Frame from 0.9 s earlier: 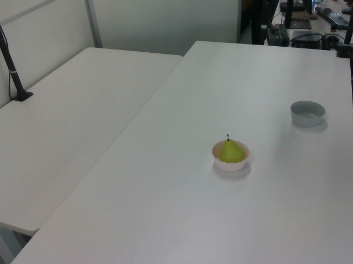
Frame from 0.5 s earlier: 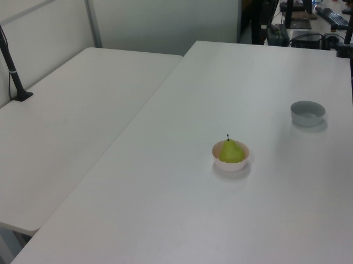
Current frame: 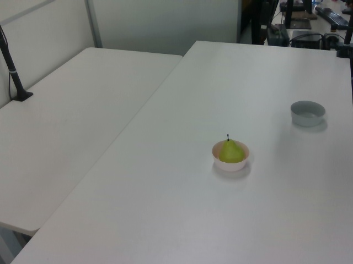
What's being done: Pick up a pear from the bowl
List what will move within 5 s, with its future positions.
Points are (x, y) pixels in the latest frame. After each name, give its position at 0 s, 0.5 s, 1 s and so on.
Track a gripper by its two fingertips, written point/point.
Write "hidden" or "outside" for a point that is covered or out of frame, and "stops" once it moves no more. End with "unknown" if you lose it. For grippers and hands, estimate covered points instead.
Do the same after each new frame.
green pear: (231, 152) (231, 152) (231, 152) (231, 152) (231, 152) (231, 152) (231, 152) (231, 152) (231, 136) (241, 97) (250, 62)
gripper: (267, 28)/(263, 36) (262, 33)/(263, 42) (254, 51)/(259, 61) (244, 78)/(246, 90) (237, 111)/(235, 125) (233, 131)/(232, 146) (232, 140)/(231, 155) (232, 147)/(232, 158) (231, 137)/(230, 148) (243, 90)/(241, 100) (253, 57)/(251, 65)

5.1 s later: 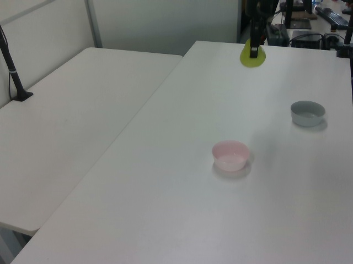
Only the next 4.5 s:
green pear: (253, 54) (254, 47) (247, 68) (247, 91) (247, 97) stops
gripper: (254, 51)/(253, 58) (257, 41)/(257, 48) (249, 64)/(247, 71) (249, 88)/(246, 95) (250, 94)/(247, 101) (251, 91)/(247, 101) (256, 73)/(250, 82) (271, 43)/(265, 52) (274, 30)/(266, 38) (269, 26)/(263, 34)

